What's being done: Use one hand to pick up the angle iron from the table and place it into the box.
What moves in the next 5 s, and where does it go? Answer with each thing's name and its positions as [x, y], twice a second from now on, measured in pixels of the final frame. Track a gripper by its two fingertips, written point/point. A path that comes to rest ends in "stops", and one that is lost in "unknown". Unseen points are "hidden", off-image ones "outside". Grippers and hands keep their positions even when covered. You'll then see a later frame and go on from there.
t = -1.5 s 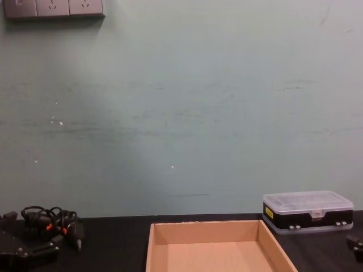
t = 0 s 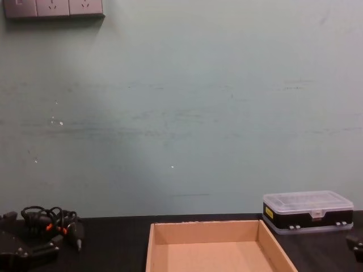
robot's right gripper: [351, 242]/outside [352, 235]/outside outside outside outside outside outside outside outside outside [309, 245]/[310, 240]

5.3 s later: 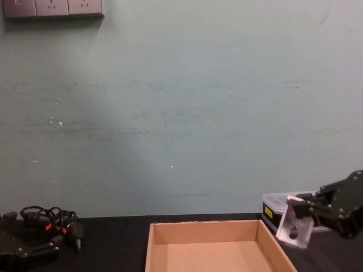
silver angle bracket: [296, 222] [271, 219] [254, 246] [249, 258] [253, 270] stops
robot's right gripper: [297, 208]/[299, 204] [272, 207]/[274, 203] [253, 233]/[255, 230] [248, 243]/[250, 239] [248, 234]/[258, 215] [266, 229]/[284, 193] [278, 271]/[288, 223] outside/[280, 268] outside outside outside

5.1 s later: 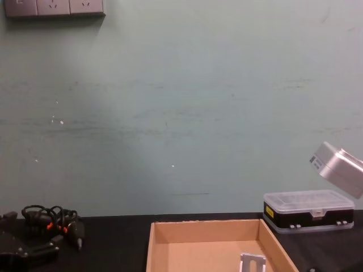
silver angle bracket: hidden hidden hidden hidden [280, 188] [264, 203] [253, 231] [252, 240] [256, 252] stops
robot's right gripper: outside outside outside [282, 223]/[283, 218] [290, 168]/[292, 165] [268, 193]/[270, 190] [257, 221]/[258, 218] [252, 231]/[255, 225] [253, 226]/[265, 205] [262, 209]/[285, 177] [268, 235]/[290, 198]

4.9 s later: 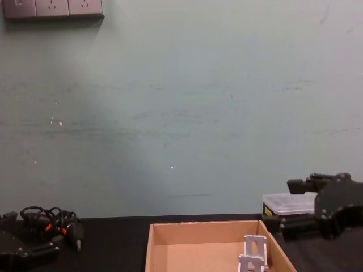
silver angle bracket: hidden hidden hidden hidden hidden hidden hidden hidden hidden [242, 179] [222, 204]
robot's right gripper: [268, 224]/[290, 188] outside/[273, 256] outside outside outside outside outside outside outside/[214, 250] [240, 183]/[252, 167] [219, 207]/[230, 192]

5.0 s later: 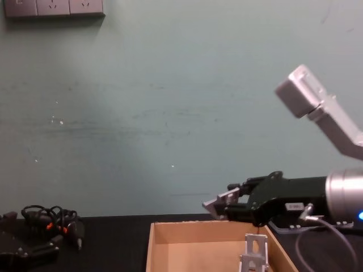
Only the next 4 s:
silver angle bracket: [222, 204] [213, 228] [208, 236] [210, 257] stops
robot's right gripper: [219, 207]/[230, 192] [209, 233]/[220, 218] [204, 241]/[215, 226] [198, 246]/[214, 224] [203, 226]/[229, 197] [250, 205]/[281, 177] [295, 209]/[331, 182] [293, 208]/[328, 182] [292, 208]/[327, 182]

